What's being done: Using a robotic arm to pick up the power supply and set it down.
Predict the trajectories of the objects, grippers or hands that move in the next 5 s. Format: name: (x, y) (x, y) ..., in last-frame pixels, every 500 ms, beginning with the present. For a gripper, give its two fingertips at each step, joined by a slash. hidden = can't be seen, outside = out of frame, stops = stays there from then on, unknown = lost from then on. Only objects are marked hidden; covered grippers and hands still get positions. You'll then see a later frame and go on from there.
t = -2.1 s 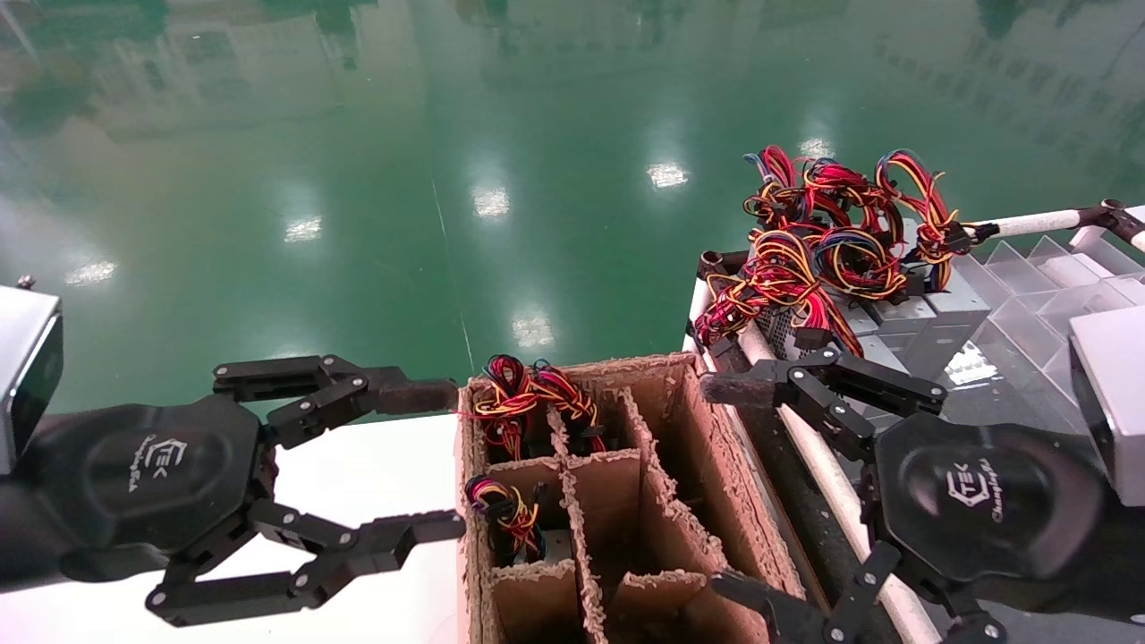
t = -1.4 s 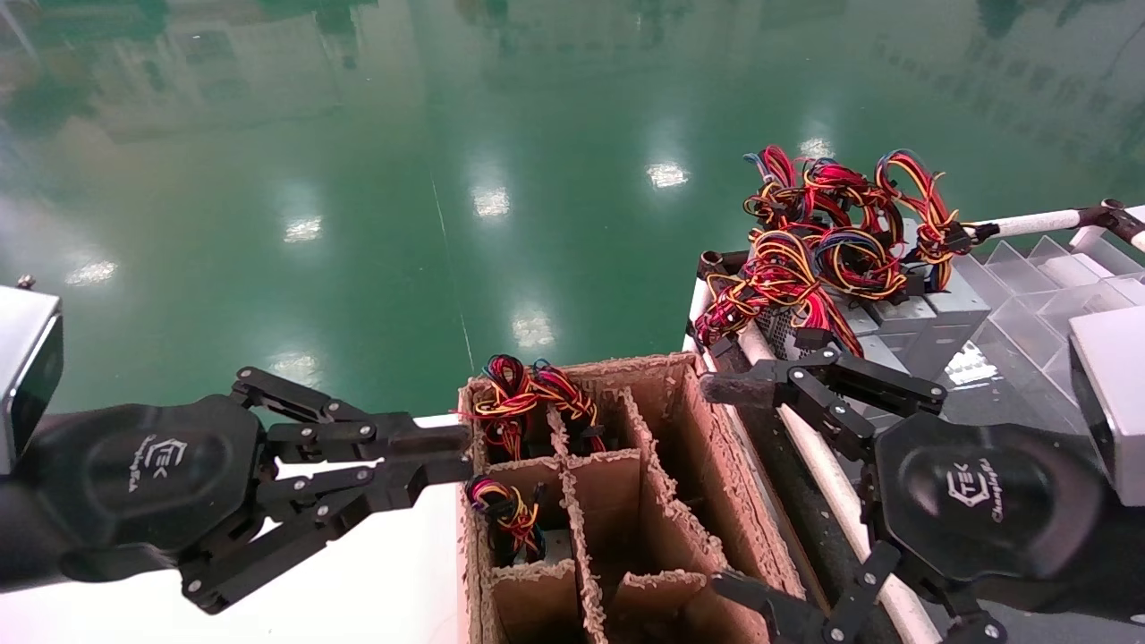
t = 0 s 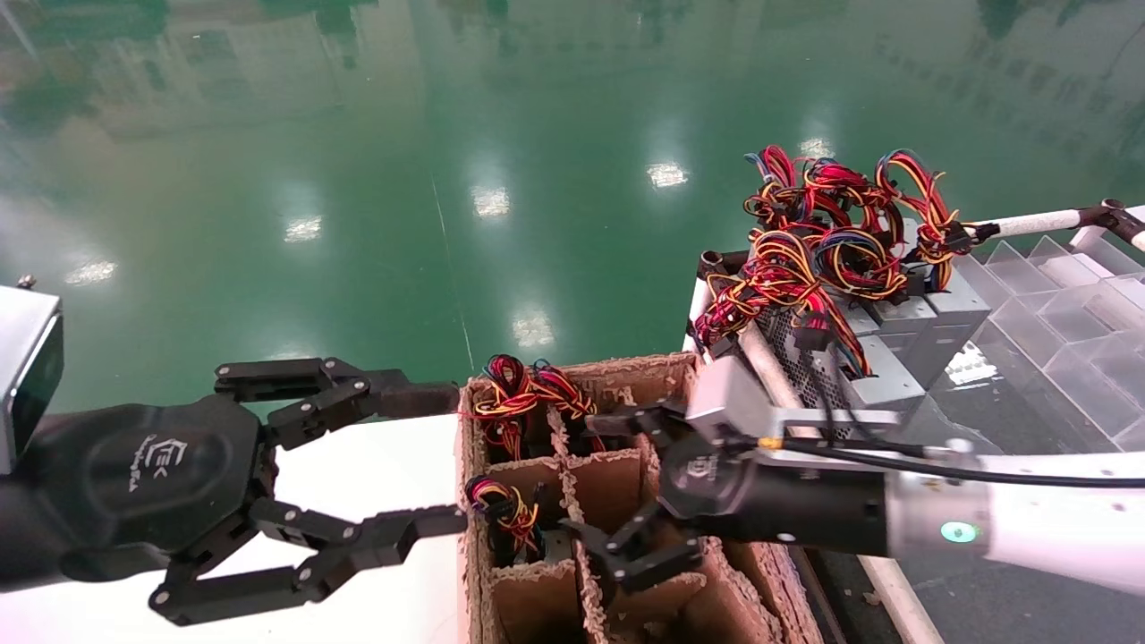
grey power supply with coloured cables: (528, 540) (528, 540) (528, 540) (528, 540) (528, 540) (530, 537) (534, 533) (550, 502) (575, 452) (599, 402) (702, 350)
robot's left gripper: (465, 499)/(465, 415) (446, 543)/(448, 384) (433, 564)/(437, 372) stops
robot's right gripper: (558, 532)/(589, 445) (490, 551)/(524, 467) (470, 559)/(505, 479) (472, 559)/(502, 482) (472, 543)/(493, 492) (470, 525)/(478, 507) (475, 511)/(479, 503) (488, 472)/(491, 465) (541, 373)/(545, 367) (619, 245)/(622, 240) (717, 152)/(720, 148)

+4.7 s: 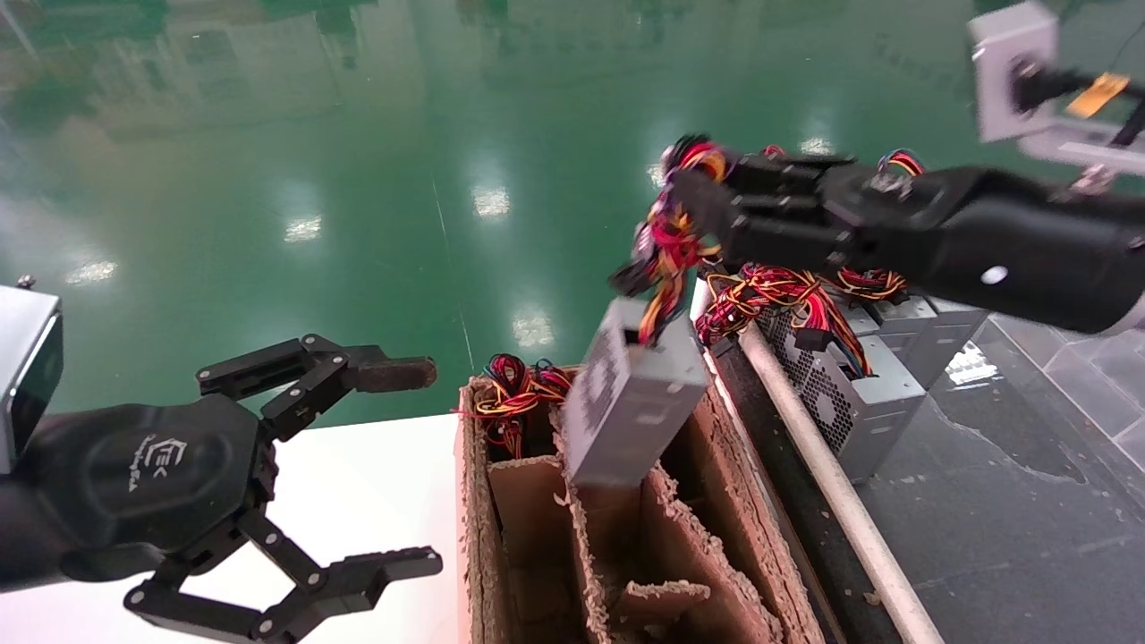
grey power supply with coloured cables: (639, 363) (744, 341) (818, 351) (848, 406) (940, 406) (1009, 410) (979, 427) (949, 417) (926, 387) stops
robot's right gripper: (653, 199)/(655, 195) (770, 141)/(773, 137) (867, 175)/(869, 171) (928, 211)/(930, 207) (1048, 210)/(1050, 206) (1103, 225)/(1106, 222) (1049, 259)/(1052, 256) (973, 262)/(977, 259) (916, 247)/(920, 244) (893, 252)/(897, 249) (902, 253)/(910, 246)

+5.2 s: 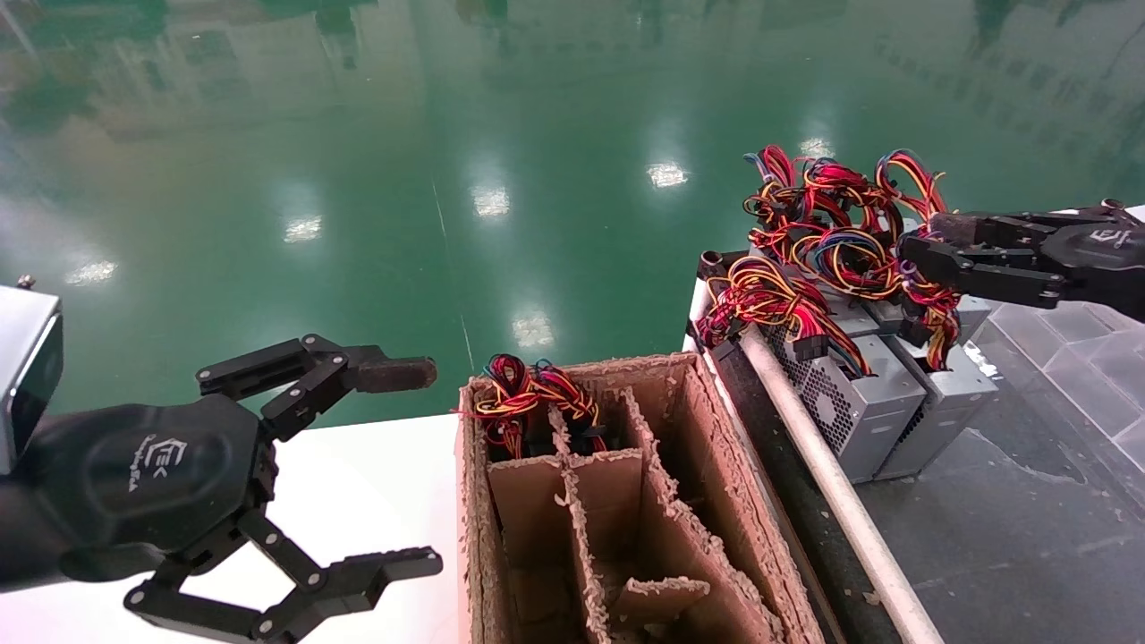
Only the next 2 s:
robot's right gripper: (905, 251)/(919, 240) (920, 225)/(951, 199) (891, 232)/(927, 191) (820, 294)/(848, 234) (765, 370)/(787, 285)

